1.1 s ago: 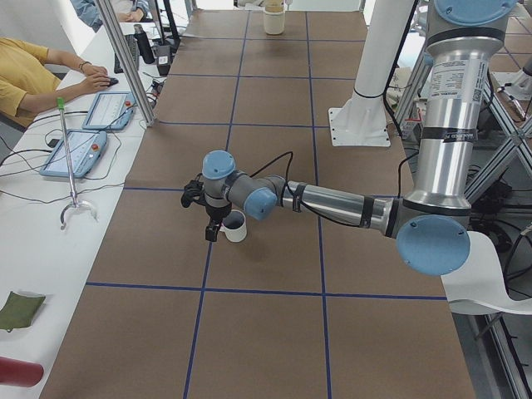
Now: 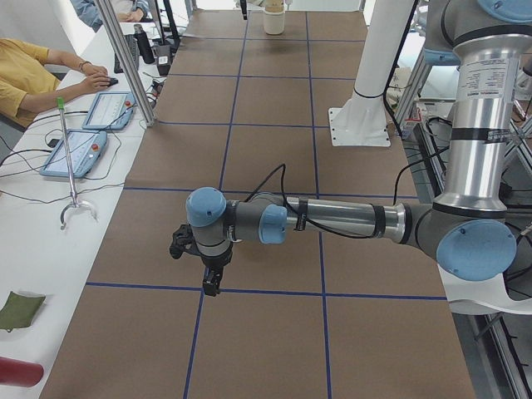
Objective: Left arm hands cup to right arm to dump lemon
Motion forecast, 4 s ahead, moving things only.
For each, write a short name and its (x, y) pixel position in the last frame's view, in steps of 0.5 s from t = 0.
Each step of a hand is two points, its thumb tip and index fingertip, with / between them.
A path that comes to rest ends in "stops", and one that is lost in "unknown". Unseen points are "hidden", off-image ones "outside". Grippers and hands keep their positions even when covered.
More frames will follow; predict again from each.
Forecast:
green-handled reacher tool: (71, 169) (71, 169) (71, 169) (71, 169) (71, 169) (71, 169) (68, 166) (56, 148) (33, 108)
hand on the left: (104, 78)/(111, 80) (100, 74)/(107, 75) (95, 69)/(103, 71) (83, 76)/(91, 81) (66, 88)/(75, 96) (50, 100)/(60, 111) (47, 91)/(56, 106) (48, 85)/(56, 99) (52, 86)/(60, 92)

